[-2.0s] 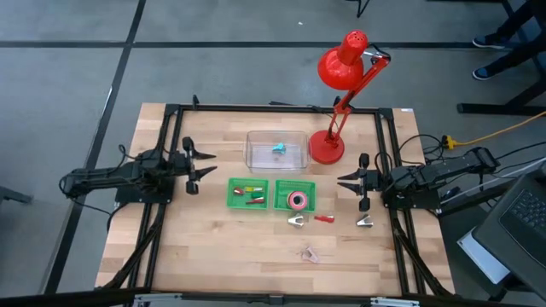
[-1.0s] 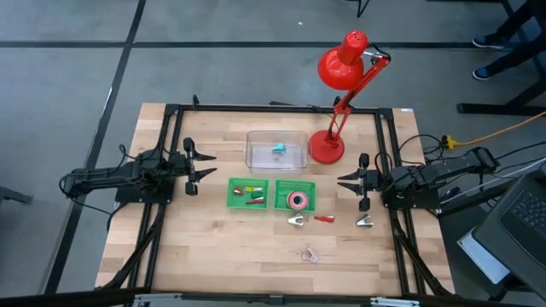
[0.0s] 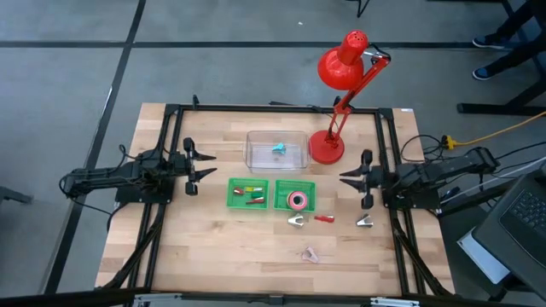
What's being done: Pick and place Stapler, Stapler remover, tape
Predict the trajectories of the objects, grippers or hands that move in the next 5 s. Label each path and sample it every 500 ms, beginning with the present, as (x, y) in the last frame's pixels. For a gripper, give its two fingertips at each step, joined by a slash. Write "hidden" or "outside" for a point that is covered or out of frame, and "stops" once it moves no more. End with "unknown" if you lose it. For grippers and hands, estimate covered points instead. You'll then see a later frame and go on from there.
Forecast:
robot's right gripper: (339, 180)/(339, 176) (347, 177)/(347, 173) (340, 206)/(339, 202) (323, 217)/(323, 213) (320, 221)/(320, 217) (328, 228)/(329, 219) (367, 236)/(366, 223) (367, 230)/(367, 218) (367, 228)/(367, 223) (365, 231)/(365, 228) (362, 238)/(362, 236)

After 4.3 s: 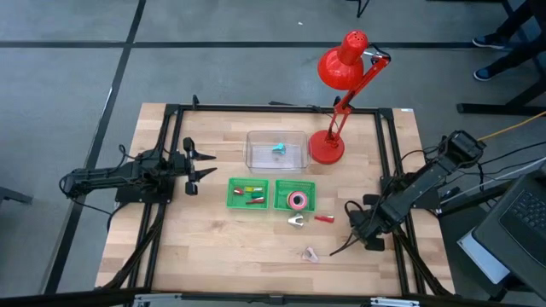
robot's right gripper: (367, 227)/(367, 225) (365, 236)/(365, 234) (354, 236)/(354, 234) (335, 234)/(335, 232) (311, 205)/(311, 203) (292, 163)/(292, 161) (286, 157)/(286, 155) (286, 158)/(286, 154) (286, 158)/(287, 153) (286, 155)/(286, 149) (283, 166)/(284, 160)

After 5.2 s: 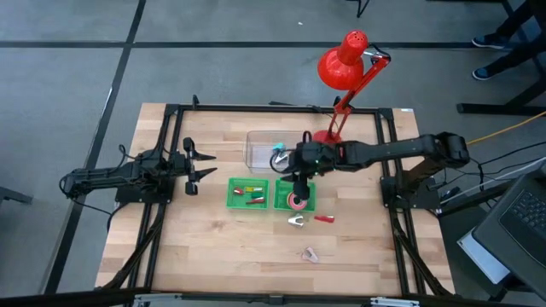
robot's right gripper: (281, 178)/(282, 172) (281, 208)/(281, 202) (292, 252)/(293, 246) (301, 262)/(302, 256) (307, 259)/(308, 253) (308, 268)/(310, 255) (307, 269)/(308, 256) (304, 268)/(306, 255) (303, 262)/(304, 253) (303, 258)/(304, 256) (297, 250)/(298, 248)

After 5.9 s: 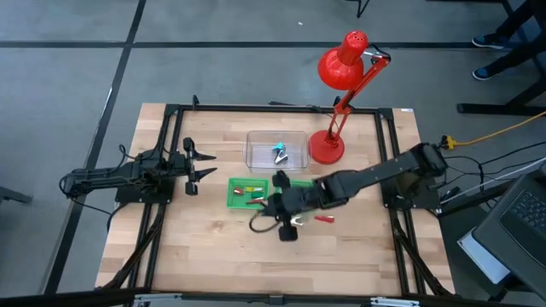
pink staple remover: (263, 207) (265, 180) (274, 161) (282, 159) (281, 159) (274, 162) (271, 165) stops
robot's right gripper: (263, 215)/(262, 213) (259, 185)/(259, 184) (274, 160)/(274, 158) (284, 159)/(284, 157) (285, 155)/(285, 152) (284, 157)/(284, 149) (278, 159)/(277, 150) (270, 176)/(270, 166) (274, 216)/(272, 206) (284, 235)/(283, 225) (299, 230)/(298, 220)

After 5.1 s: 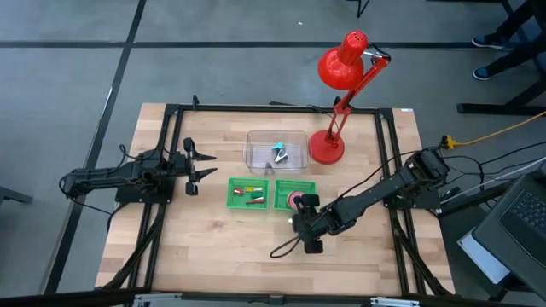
silver and white staple remover: (296, 220) (296, 220) hidden hidden hidden (271, 219) (263, 193) (263, 167) (268, 157) (275, 157) (275, 157)
robot's right gripper: (299, 230)/(299, 220) (298, 231)/(297, 222) (297, 227)/(297, 226) (294, 230)/(294, 230) (285, 235)/(285, 235) (273, 223)/(273, 223) (265, 195)/(265, 195) (264, 169)/(264, 169) (266, 154)/(266, 154) (273, 156)/(273, 156) (270, 154)/(270, 150)

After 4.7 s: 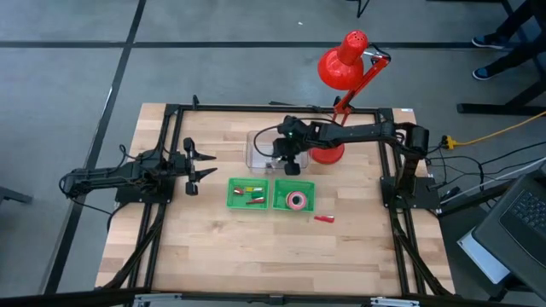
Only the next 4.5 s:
robot's right gripper: (273, 157)/(273, 155) (269, 155)/(268, 149) (259, 148)/(258, 141) (248, 158)/(248, 150) (255, 192)/(256, 185) (291, 224)/(293, 217) (314, 228)/(315, 221) (321, 227)/(322, 220) (318, 221)/(319, 214) (318, 222)/(320, 216)

